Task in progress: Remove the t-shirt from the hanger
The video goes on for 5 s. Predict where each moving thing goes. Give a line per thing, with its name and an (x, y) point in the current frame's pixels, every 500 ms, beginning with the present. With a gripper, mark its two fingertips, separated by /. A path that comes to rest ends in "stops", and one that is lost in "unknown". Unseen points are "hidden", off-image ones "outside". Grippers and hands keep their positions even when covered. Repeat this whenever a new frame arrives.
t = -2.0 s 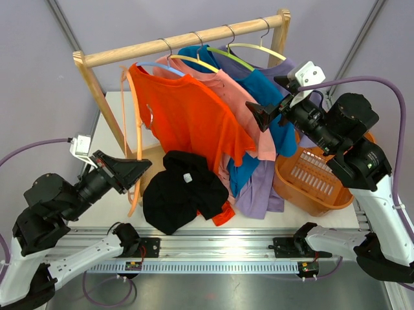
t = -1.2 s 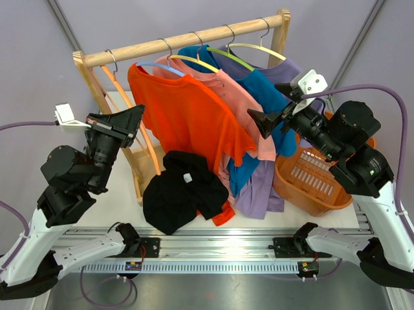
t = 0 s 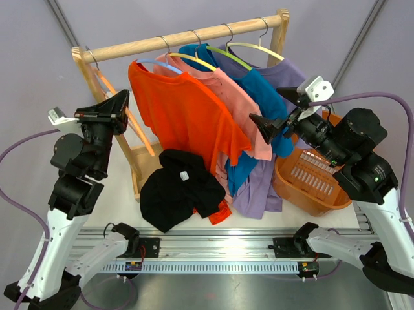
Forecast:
orange hanger: (122, 112) (123, 112) (124, 108) (128, 105) (129, 105) (125, 108) (121, 109) (120, 111) (121, 110) (122, 109) (127, 106)
black t-shirt: (180, 190) (180, 190) (180, 190) (180, 190) (180, 190) (182, 191) (210, 176) (271, 131) (324, 122) (359, 119) (337, 139)
robot's left gripper: (127, 92)/(126, 90) (130, 103)/(122, 85) (117, 133)/(119, 117) (105, 163)/(122, 151) (106, 173)/(123, 162) (115, 173)/(132, 163) (124, 176)/(143, 167) (136, 172)/(154, 167) (143, 172)/(161, 169) (150, 172)/(167, 171) (151, 174)/(169, 174)
robot's right gripper: (251, 113)/(276, 89) (243, 133)/(260, 103) (223, 184)/(215, 156) (193, 191)/(195, 165) (197, 195)/(203, 173) (198, 188)/(198, 188) (227, 164)/(227, 164) (286, 70)/(286, 70) outside outside (366, 87)/(366, 87)

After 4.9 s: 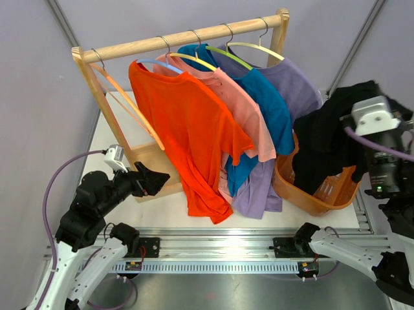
black t-shirt: (340, 136) (322, 158) (311, 174) (313, 178) (315, 179) stops
light blue hanger: (174, 78) (174, 78) (174, 78) (174, 78) (174, 78) (174, 78) (174, 78) (174, 77) (171, 74) (169, 68) (173, 69)
robot's left gripper: (151, 174)/(169, 174) (153, 175)/(170, 176) (154, 175)/(171, 176) (156, 175)/(173, 178) (156, 176)/(173, 179) (159, 174)/(177, 179) (156, 176)/(173, 181) (154, 175)/(172, 179) (148, 171)/(166, 177) (129, 162)/(148, 171) (128, 136)/(150, 144)
robot's right gripper: (373, 82)/(373, 82) (330, 134)/(330, 134) (322, 161)/(322, 161) (329, 172)/(329, 172) (315, 165)/(330, 144) (275, 132)/(283, 104) (202, 109)/(212, 91) (198, 92)/(204, 84) (196, 88)/(197, 86) (196, 84)/(198, 82) (204, 85)/(206, 83)

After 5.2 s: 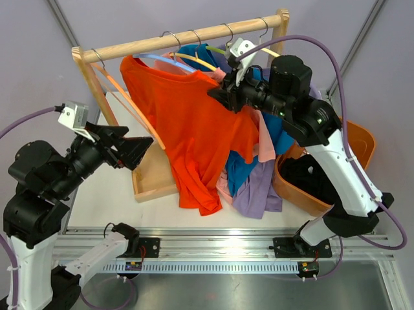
orange t-shirt: (191, 125) (209, 144) (222, 159) (226, 165) (227, 166) (229, 165) (232, 167) (238, 174) (236, 177) stops
light blue hanger: (176, 71) (196, 103) (211, 126) (212, 134) (212, 133) (214, 132) (218, 135) (225, 143) (224, 149) (222, 149) (221, 149)
robot's left gripper: (129, 127)/(152, 137) (134, 105)/(157, 119) (177, 109)/(190, 131) (193, 120)/(198, 133) (191, 117)/(196, 125) (195, 125)/(196, 126) (206, 134)/(206, 135) (208, 138)/(208, 139) (203, 137)/(203, 138) (201, 138)/(201, 138) (200, 137)/(200, 138)
robot's right gripper: (208, 90)/(210, 88) (231, 122)/(232, 120) (249, 138)/(250, 135) (250, 144)/(251, 141) (246, 144)/(247, 142) (247, 139)/(248, 137) (248, 141)/(254, 129) (248, 154)/(250, 137) (247, 155)/(247, 139) (244, 151)/(244, 140) (244, 148)/(244, 145)

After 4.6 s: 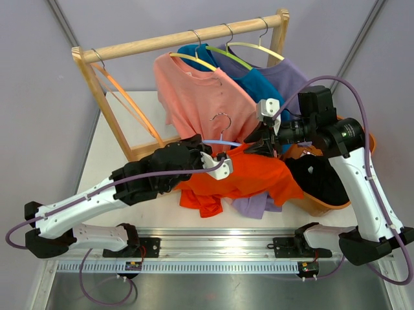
light blue hanger: (222, 149) (221, 149) (220, 150) (220, 151) (221, 151) (223, 150) (225, 151) (227, 151) (229, 151) (238, 151) (245, 150)
robot's left gripper: (200, 137)/(200, 138) (200, 137)/(200, 138) (196, 139)/(196, 139) (196, 141)/(196, 142) (199, 142)/(199, 142) (203, 141)/(203, 142) (206, 143)/(206, 144) (206, 143)/(207, 144) (208, 143)/(208, 143) (206, 125)/(221, 147) (204, 135)/(225, 145)
robot's right gripper: (244, 151)/(244, 142) (244, 147)/(244, 144) (247, 141)/(247, 139) (246, 131)/(246, 130) (234, 129)/(234, 128) (225, 142)/(225, 141) (226, 144)/(228, 133) (229, 154)/(230, 140) (229, 149)/(229, 148) (241, 150)/(241, 149) (250, 147)/(250, 146)

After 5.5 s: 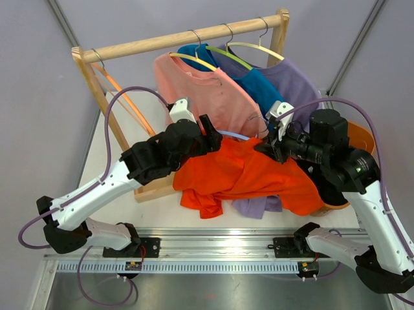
orange hanger: (125, 106) (125, 107) (123, 107) (122, 108) (116, 106) (111, 104) (109, 103) (109, 107) (108, 105) (107, 103) (111, 107)
orange t-shirt: (243, 174) (243, 174) (245, 178) (246, 182) (247, 184) (247, 185) (247, 186) (246, 184) (246, 183) (244, 180) (239, 176)
light blue hanger: (251, 147) (251, 147) (251, 153) (251, 161) (250, 163) (249, 165) (248, 167) (244, 164) (244, 160) (242, 154) (235, 147)
robot's left gripper: (202, 140)/(220, 136) (201, 136)/(211, 133) (202, 136)/(202, 136) (188, 151)/(189, 151) (186, 159)/(186, 159) (181, 161)/(181, 161) (176, 164)/(176, 164) (176, 165)/(176, 165) (179, 168)/(180, 168) (172, 168)/(177, 165) (158, 167)/(179, 167)
robot's right gripper: (256, 145)/(257, 144) (257, 145)/(258, 144) (258, 146)/(259, 145) (264, 158)/(264, 156) (262, 161)/(263, 159) (264, 163)/(264, 161) (261, 164)/(262, 162) (257, 160)/(258, 159) (257, 159)/(258, 158) (254, 151)/(254, 149) (240, 139)/(241, 138)

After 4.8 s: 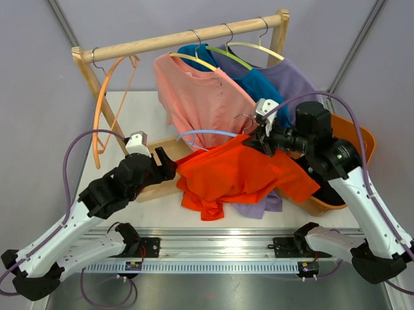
orange hanger: (111, 106) (111, 108) (113, 110) (115, 110) (116, 111) (118, 111) (120, 110) (121, 109) (123, 108) stops
orange t-shirt: (239, 176) (239, 177) (238, 180) (235, 179) (233, 177) (224, 177) (216, 177) (213, 180) (218, 172) (222, 169) (219, 185)
light blue hanger: (237, 144) (230, 152) (225, 164) (219, 166) (214, 165) (201, 168) (188, 171) (187, 170) (176, 173) (166, 173) (166, 165)
robot's left gripper: (157, 168)/(175, 164) (168, 160)/(189, 170) (189, 153)/(201, 175) (202, 168)/(203, 172) (197, 170)/(198, 172) (177, 177)/(179, 178) (173, 178)/(175, 179) (175, 176)/(176, 178) (169, 178)/(171, 180) (136, 181)/(137, 183) (148, 173)/(149, 175)
robot's right gripper: (244, 140)/(245, 138) (235, 145)/(235, 144) (231, 158)/(230, 157) (222, 160)/(222, 158) (218, 160)/(216, 153) (219, 152)/(219, 134) (220, 167)/(224, 152) (208, 154)/(208, 153) (231, 130)/(231, 130) (262, 117)/(262, 117) (238, 155)/(238, 155)

